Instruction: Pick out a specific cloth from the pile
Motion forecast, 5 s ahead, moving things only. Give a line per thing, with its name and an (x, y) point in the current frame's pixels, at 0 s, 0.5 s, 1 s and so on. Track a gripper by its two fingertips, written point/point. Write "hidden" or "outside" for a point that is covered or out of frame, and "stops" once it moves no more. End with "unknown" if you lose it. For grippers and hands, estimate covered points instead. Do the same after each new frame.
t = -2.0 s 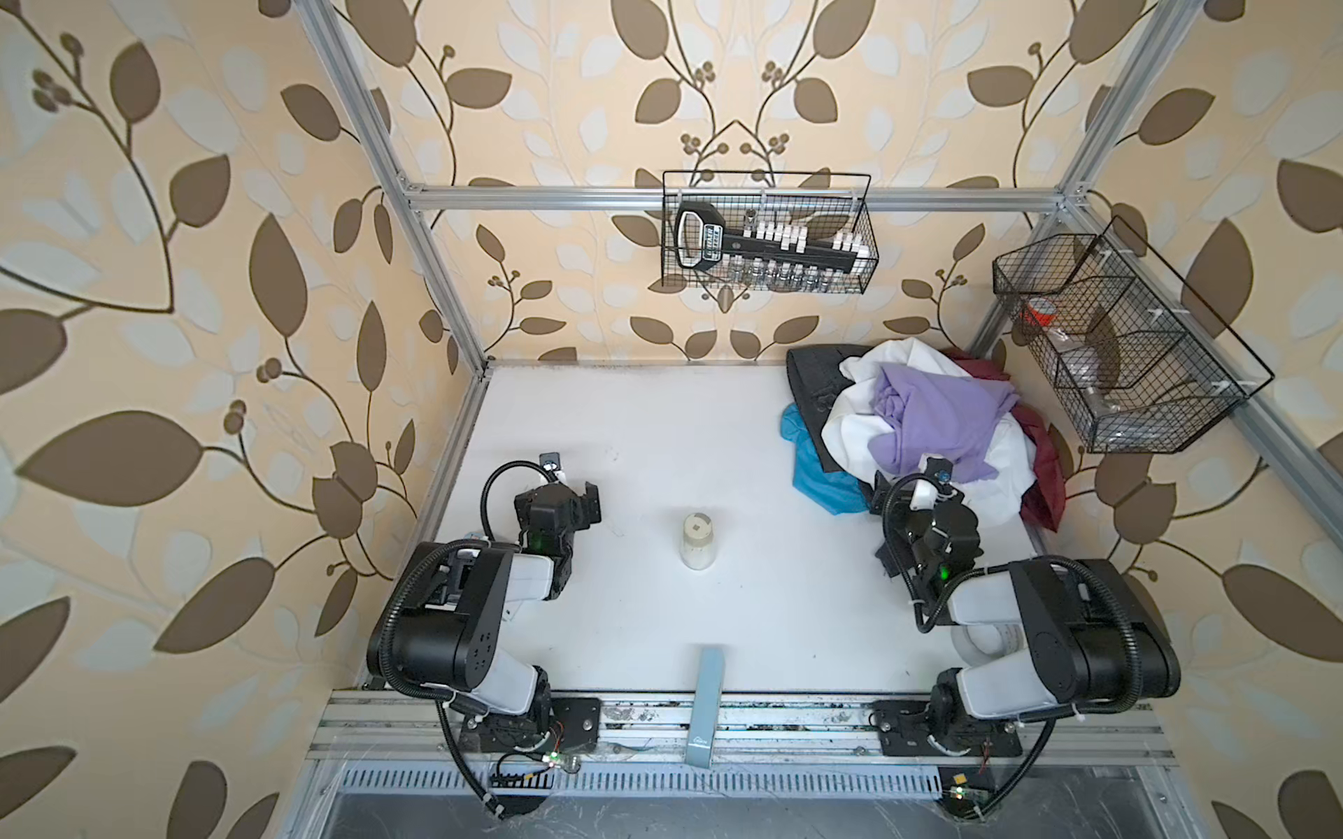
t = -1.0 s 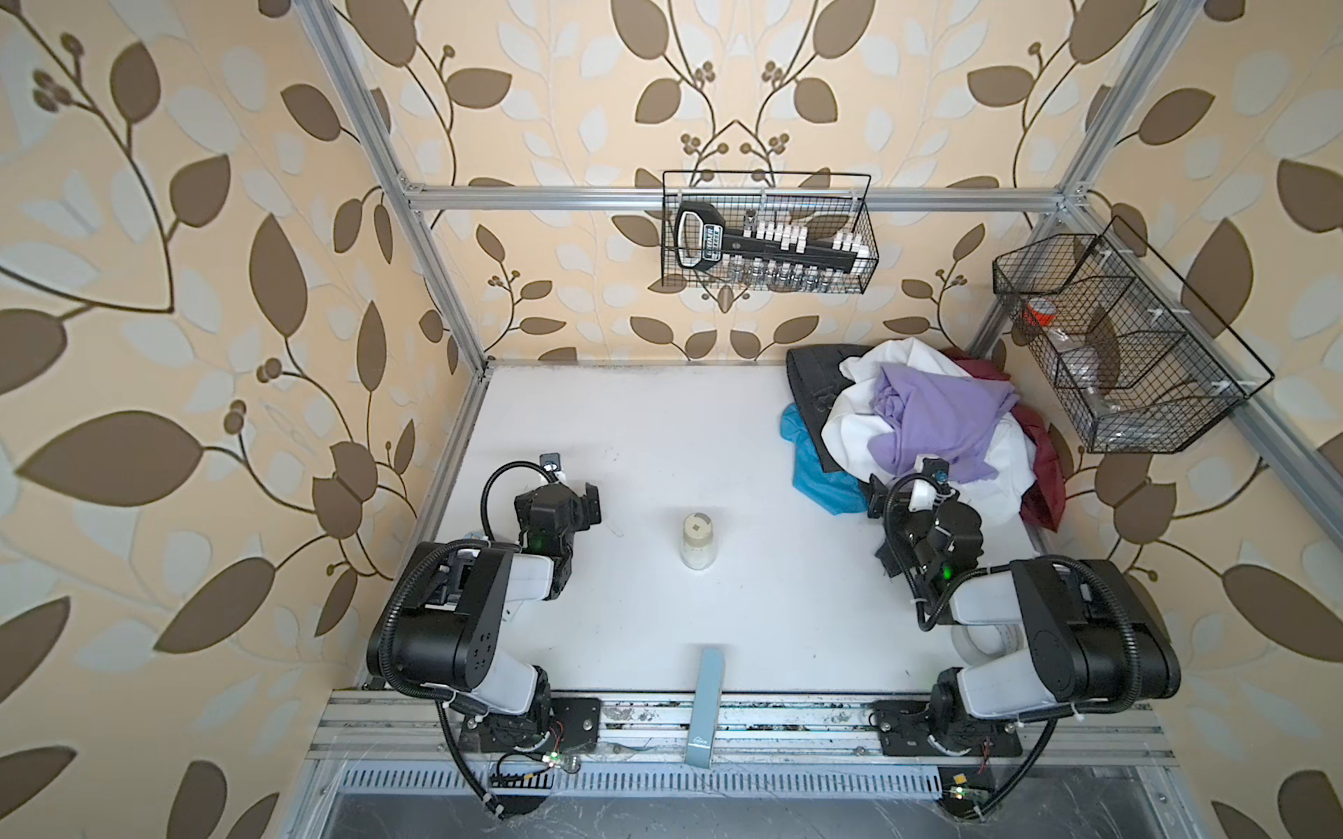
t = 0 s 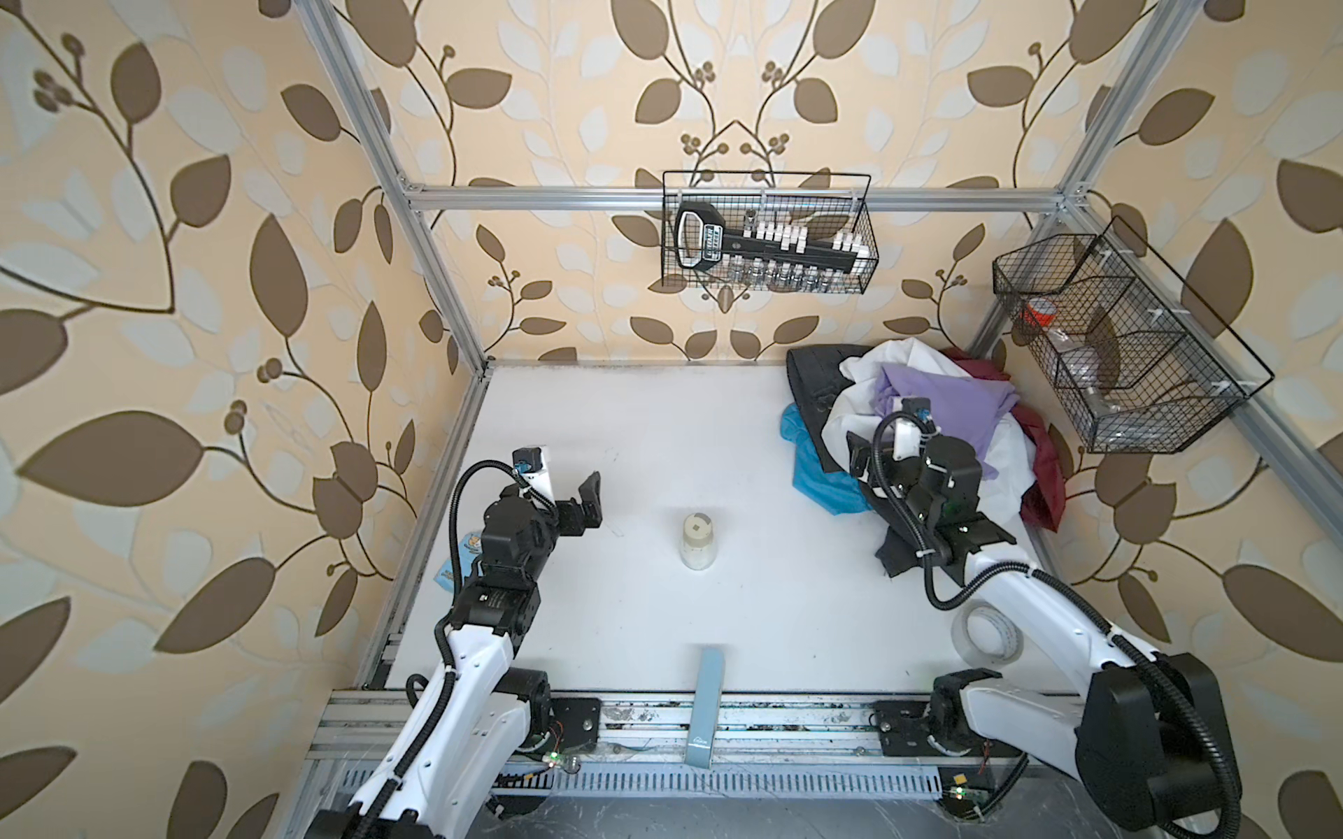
teal cloth: (825, 461) (825, 461) (825, 461) (822, 457) (818, 447) (815, 434) (817, 427) (822, 412) (821, 409) (819, 386) (818, 366)
left gripper: (529, 474)/(596, 472) (604, 489)/(651, 505) (637, 499)/(670, 529) (649, 501)/(677, 538) stops
right gripper: (850, 434)/(913, 430) (791, 501)/(823, 474) (796, 503)/(821, 476) (808, 494)/(820, 480) (817, 476)/(823, 470) (821, 455)/(828, 450) (828, 418)/(834, 413) (831, 368)/(837, 364) (835, 332)/(841, 328) (831, 290)/(838, 286) (827, 256)/(833, 252)

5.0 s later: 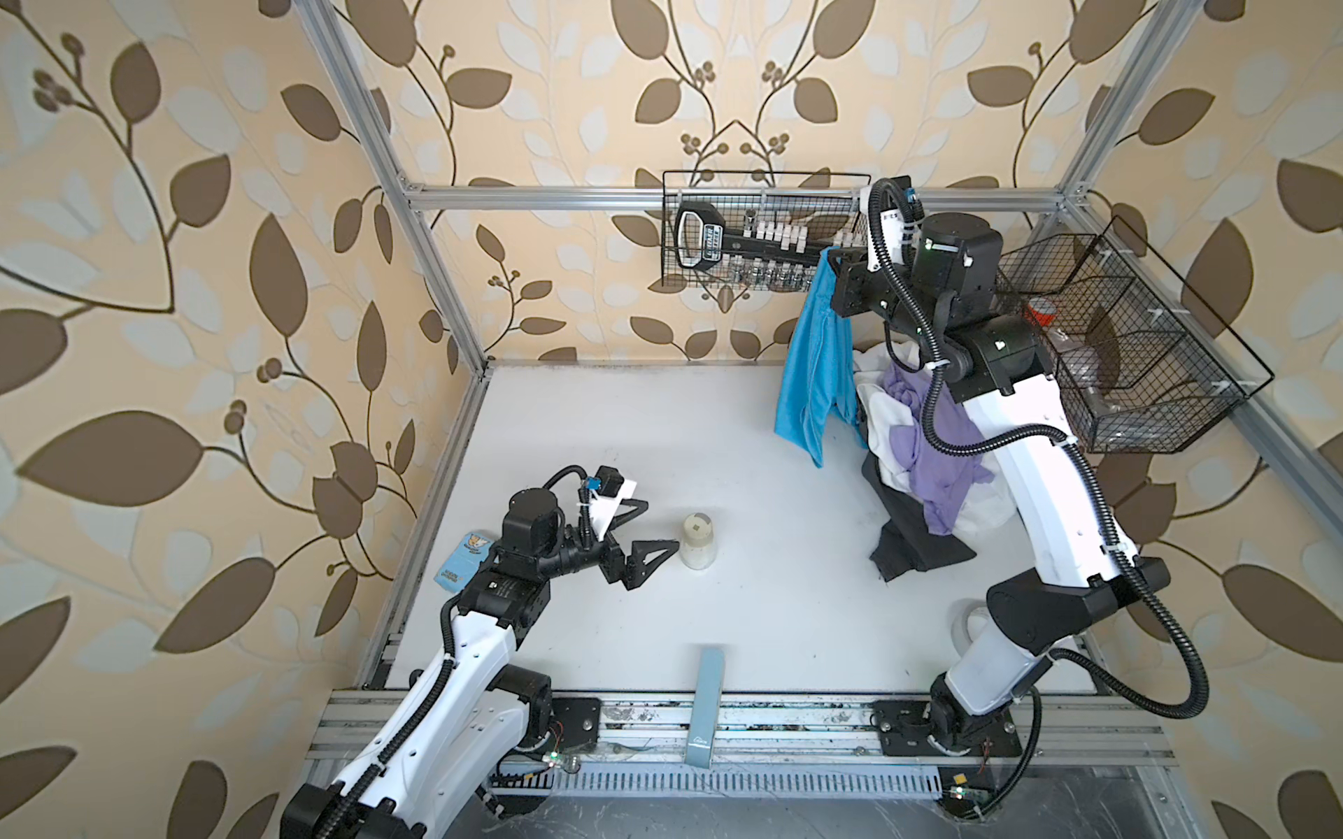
teal cloth: (818, 365) (770, 352) (724, 373) (687, 401) (681, 422) (679, 430) (670, 433) (643, 444) (622, 449) stops
left gripper: (651, 503)/(680, 543) (651, 503)/(680, 543) (648, 505)/(680, 545) (648, 505)/(680, 545) (648, 505)/(680, 545) (648, 505)/(680, 545) (648, 505)/(680, 545) (648, 505)/(679, 545) (647, 505)/(678, 545) (645, 503)/(677, 544) (621, 499)/(662, 530)
right gripper: (827, 254)/(833, 250) (814, 199)/(820, 195) (745, 189)/(751, 182) (675, 279)/(679, 273) (688, 353)/(692, 347) (700, 407)/(704, 401) (682, 431)/(686, 425) (653, 446)/(656, 439) (632, 443)/(636, 432) (665, 420)/(677, 403) (772, 438)/(805, 422)

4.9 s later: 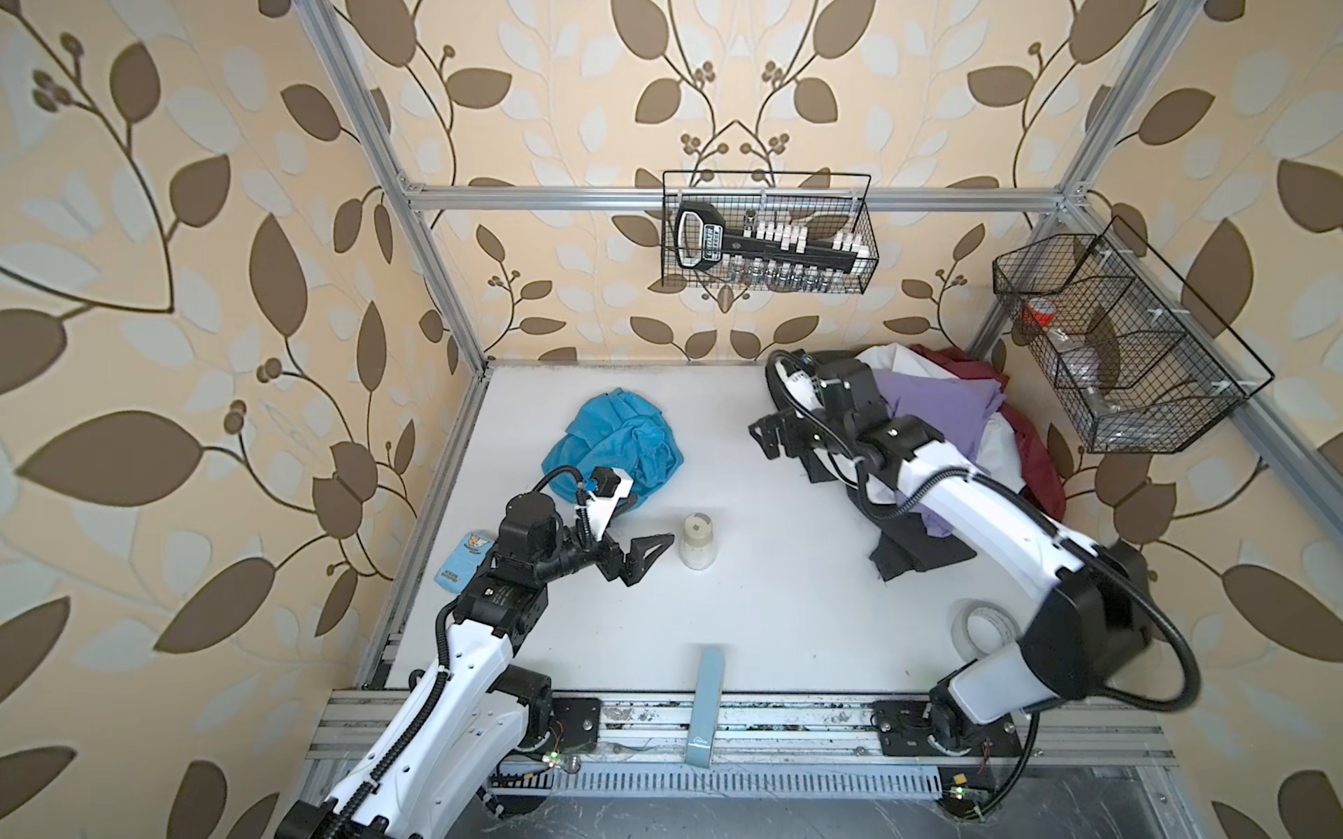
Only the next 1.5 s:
left gripper: (638, 499)/(676, 537) (552, 499)/(604, 501) (528, 499)/(594, 494) (523, 489)/(585, 480)
right gripper: (749, 432)/(776, 413) (862, 464)/(923, 459) (878, 482)/(939, 479) (879, 478)/(940, 476)

